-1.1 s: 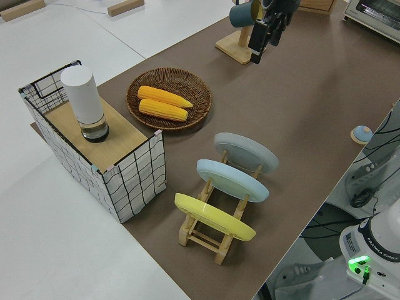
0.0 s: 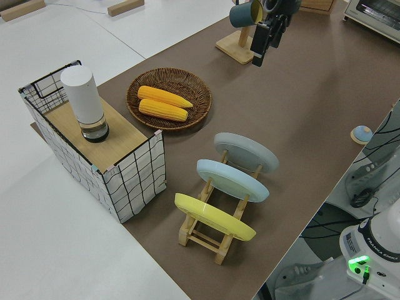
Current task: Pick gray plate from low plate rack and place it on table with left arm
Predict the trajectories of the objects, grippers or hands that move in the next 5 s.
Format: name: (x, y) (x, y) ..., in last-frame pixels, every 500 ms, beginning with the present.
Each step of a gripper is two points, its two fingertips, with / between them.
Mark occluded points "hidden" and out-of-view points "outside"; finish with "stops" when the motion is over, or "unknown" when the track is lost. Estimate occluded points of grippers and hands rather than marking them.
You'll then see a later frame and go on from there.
gray plate: (246, 152) (246, 152) (246, 152) (246, 152) (246, 152) (248, 152) (249, 152) (253, 141) (256, 130) (276, 104) (286, 96)
robot's left gripper: (272, 47)/(256, 64) (266, 55)/(248, 69) (252, 78)/(234, 90) (241, 105)/(220, 117) (247, 127)/(228, 140) (245, 141)/(235, 149) (242, 144)/(239, 147) (241, 142)/(239, 143) (245, 120)/(243, 122) (266, 98)/(264, 100) (283, 82)/(282, 84)

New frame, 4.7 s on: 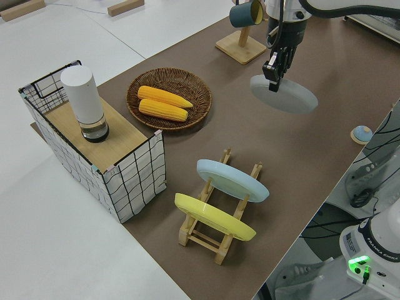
gray plate: (284, 94) (287, 97) (289, 99) (291, 103) (294, 107) (295, 112) (288, 123) stops
robot's left gripper: (274, 88)/(273, 89) (281, 89)/(280, 90) (281, 99)/(280, 101) (289, 104)/(288, 106) (291, 109)/(290, 110) (294, 105)/(291, 112) (293, 101)/(288, 112) (285, 87)/(274, 105) (272, 66)/(260, 85) (272, 50)/(260, 67) (279, 29)/(264, 46)

